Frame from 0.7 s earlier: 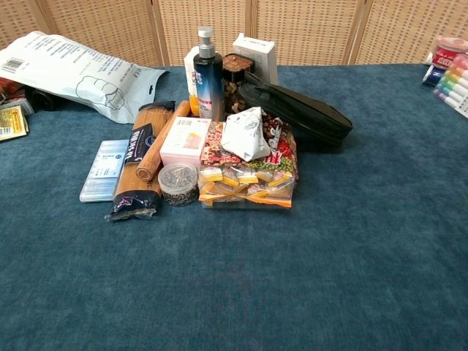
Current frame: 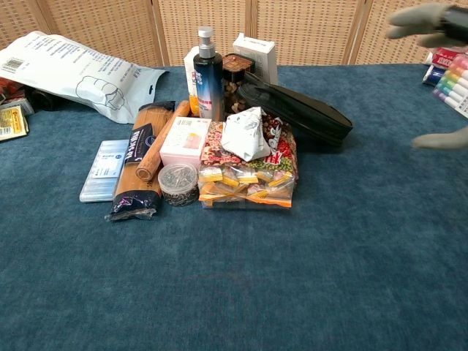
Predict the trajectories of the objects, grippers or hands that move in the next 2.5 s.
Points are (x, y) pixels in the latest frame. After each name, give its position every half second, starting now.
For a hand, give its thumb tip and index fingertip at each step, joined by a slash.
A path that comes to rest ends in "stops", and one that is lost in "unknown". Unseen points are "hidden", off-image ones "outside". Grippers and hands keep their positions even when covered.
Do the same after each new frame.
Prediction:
crumpled white packet: (245, 135) (245, 135) (245, 135) (245, 135) (268, 152) (281, 129)
black zippered case: (295, 110) (295, 110) (295, 110) (295, 110) (305, 119) (314, 119)
red patterned snack bag: (249, 145) (249, 145) (249, 145) (249, 145) (252, 147) (260, 148)
five-fingered robot hand: (412, 143)/(386, 35) (325, 168)/(271, 65) (278, 178)/(210, 88) (277, 168)/(215, 92) (277, 177)/(246, 141) (290, 148)/(255, 103)

